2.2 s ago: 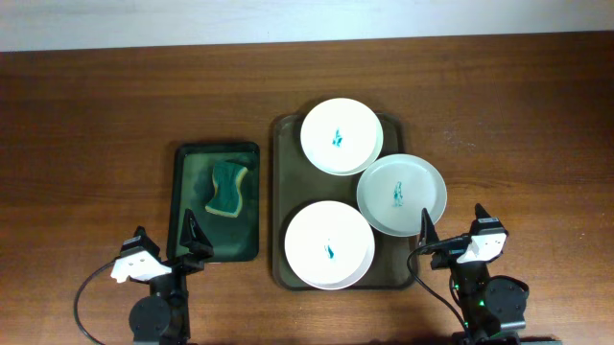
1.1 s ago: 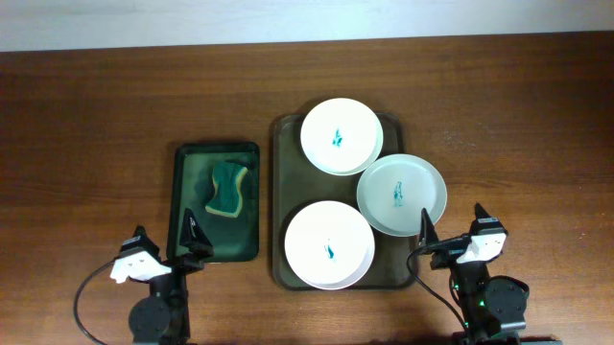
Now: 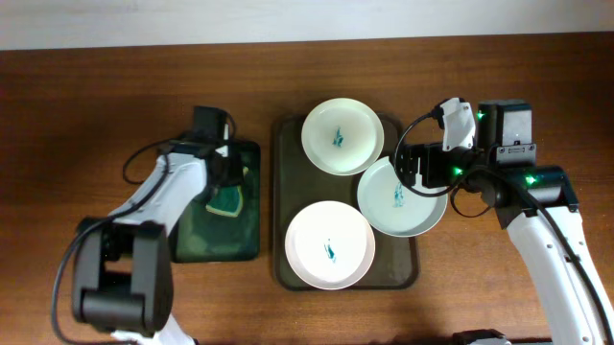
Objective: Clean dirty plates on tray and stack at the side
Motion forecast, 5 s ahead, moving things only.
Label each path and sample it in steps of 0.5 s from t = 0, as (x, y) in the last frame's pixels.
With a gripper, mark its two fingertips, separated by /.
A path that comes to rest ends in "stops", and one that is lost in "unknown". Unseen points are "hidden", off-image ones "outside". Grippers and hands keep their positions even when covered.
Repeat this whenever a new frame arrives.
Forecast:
green and yellow sponge: (226, 189) (228, 193) (235, 172) (252, 139) (276, 144) (301, 149) (307, 155) (291, 154) (231, 151) (220, 180) (228, 196)
cream white plate: (342, 136) (342, 136) (342, 136) (339, 138) (333, 144) (327, 149) (330, 149) (329, 150) (330, 154) (338, 146) (348, 135)
robot's left gripper: (210, 176)/(234, 173) (211, 169)/(241, 169) (232, 180)/(232, 180) (271, 121)/(271, 121) (337, 148)/(337, 148) (299, 146)/(299, 146) (362, 156)/(362, 156) (296, 147)/(296, 147) (234, 161)/(234, 161) (226, 192)/(227, 192) (207, 175)/(244, 169)
robot's right gripper: (391, 158)/(434, 152) (393, 160)/(432, 155) (399, 132)/(421, 130) (371, 142)/(372, 142) (367, 150)/(368, 150) (364, 152)/(364, 152) (374, 149)/(375, 149) (365, 152)/(365, 152) (368, 155)/(368, 155) (368, 154)/(368, 154) (382, 122)/(382, 122)

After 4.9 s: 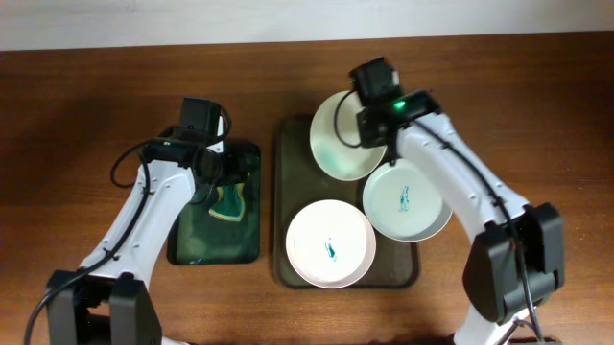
green and yellow sponge: (228, 196) (228, 196) (228, 196) (228, 196) (228, 196) (228, 196) (228, 196) (232, 196) (247, 192) (270, 182) (292, 172)
cream white plate: (348, 136) (346, 130) (344, 128) (346, 140) (493, 184) stops
pale blue plate: (408, 199) (408, 199) (408, 199) (408, 199) (408, 199) (409, 182) (387, 162) (352, 157) (350, 158) (344, 162) (337, 165)
robot's left gripper: (210, 176)/(242, 171) (205, 175)/(247, 169) (204, 175)/(247, 169) (204, 175)/(247, 169) (204, 176)/(248, 168) (203, 176)/(248, 168) (203, 176)/(248, 168) (237, 188)/(241, 187) (240, 200)/(240, 200) (271, 132)/(272, 132) (359, 160)/(359, 160)
robot's right gripper: (391, 125)/(392, 125) (375, 115)/(375, 115) (366, 119)/(366, 119) (381, 122)/(381, 122) (523, 214)/(523, 215) (446, 187)/(462, 193) (401, 147)/(401, 147) (398, 147)/(421, 149) (398, 149)/(422, 151) (400, 153)/(411, 155) (378, 170)/(378, 170)

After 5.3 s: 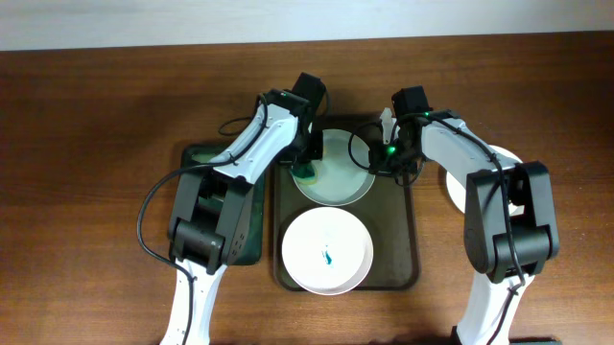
green and yellow sponge: (306, 167) (347, 162) (343, 166) (330, 167) (329, 168) (339, 172) (349, 176) (311, 164) (238, 170) (228, 189) (230, 188)
pale blue plate: (334, 167) (338, 168) (338, 168) (338, 168) (338, 168) (338, 168) (338, 169) (335, 167) (335, 169) (343, 167) (362, 198)
robot's left gripper: (307, 164)/(307, 164) (350, 162)/(355, 162) (338, 156)/(356, 158) (320, 155)/(338, 159) (326, 159)/(333, 161) (334, 148)/(334, 148) (356, 169)/(356, 169) (308, 159)/(308, 159) (231, 142)/(231, 142) (234, 187)/(234, 187) (190, 156)/(240, 148)
robot's right gripper: (372, 172)/(372, 172) (374, 171)/(374, 171) (374, 171)/(374, 171) (374, 171)/(374, 171) (374, 171)/(374, 171) (374, 171)/(374, 171) (374, 171)/(375, 171) (371, 171)/(372, 171) (373, 173)/(373, 173) (373, 173)/(373, 173) (413, 181)/(414, 181)

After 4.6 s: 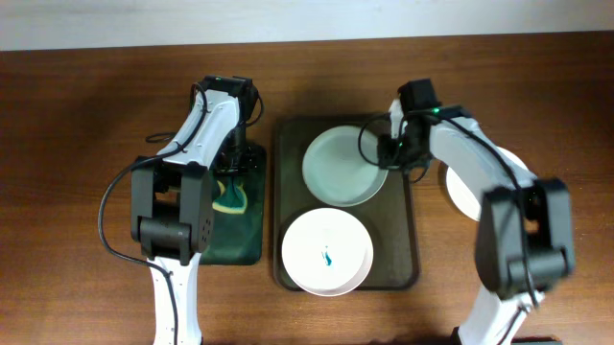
pale blue plate: (345, 166) (366, 206) (350, 211) (348, 204) (345, 199) (492, 134) (492, 150) (491, 167) (490, 183) stops
pinkish white plate: (327, 251) (327, 251) (327, 251) (327, 251) (327, 251) (327, 251) (332, 231) (337, 210) (342, 190) (344, 199) (344, 200)
robot's left gripper: (232, 187)/(237, 186) (165, 150)/(217, 137) (155, 153)/(207, 138) (155, 153)/(207, 138) (155, 153)/(207, 138) (156, 153)/(207, 138) (156, 153)/(207, 138) (156, 153)/(207, 138) (156, 153)/(207, 138) (158, 151)/(209, 136) (227, 189)/(239, 188)
robot's right gripper: (381, 167)/(382, 167) (407, 191)/(408, 191) (376, 196)/(377, 196) (374, 190)/(374, 190) (375, 189)/(375, 189) (528, 160)/(528, 161) (486, 177)/(504, 193) (372, 242)/(380, 240) (383, 190)/(383, 190) (379, 197)/(385, 197) (391, 180)/(400, 179)

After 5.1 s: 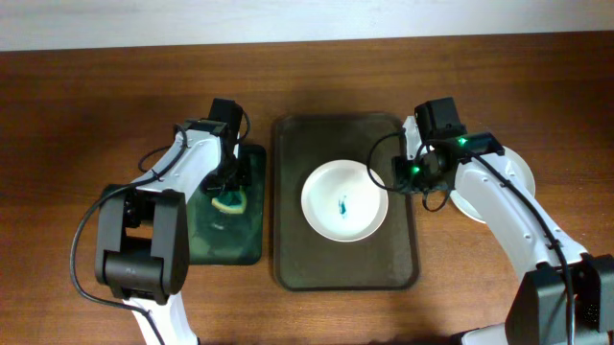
green and yellow sponge: (229, 194) (226, 197) (257, 197) (297, 191) (338, 191) (349, 193) (326, 186) (331, 191) (336, 195) (270, 168) (233, 192)
pinkish white plate: (344, 200) (344, 200) (344, 196) (344, 192) (348, 189) (346, 189) stops
robot's left gripper: (234, 188)/(234, 188) (231, 190)/(231, 190) (291, 145)/(291, 145) (338, 194)/(338, 194) (358, 188)/(358, 188) (354, 192)/(354, 192) (343, 182)/(343, 182) (331, 194)/(331, 194) (359, 194)/(359, 194) (291, 163)/(291, 163) (224, 192)/(228, 191)
robot's right gripper: (394, 182)/(403, 182) (396, 193)/(406, 194) (381, 194)/(381, 194) (382, 194)/(382, 194) (386, 190)/(386, 190) (381, 191)/(381, 191) stops

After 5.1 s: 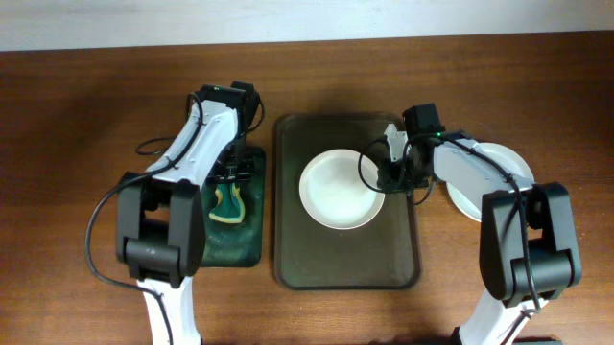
pinkish white plate: (342, 189) (364, 173) (367, 170) (368, 166) (388, 156) (430, 153) (456, 165) (481, 177) (491, 182) stops
robot's left gripper: (219, 191)/(235, 190) (173, 154)/(227, 145) (173, 154)/(227, 144) (173, 154)/(227, 144) (173, 154)/(227, 144) (173, 154)/(227, 144) (173, 153)/(227, 144) (173, 153)/(227, 144) (173, 153)/(227, 144) (151, 153)/(208, 140) (140, 226)/(188, 211)
robot's right gripper: (379, 186)/(380, 186) (406, 165)/(406, 165) (408, 173)/(408, 173) (391, 157)/(391, 157) (394, 146)/(394, 145) (528, 189)/(528, 190) (407, 171)/(451, 162) (453, 211)/(510, 208) (434, 209)/(485, 207) stops

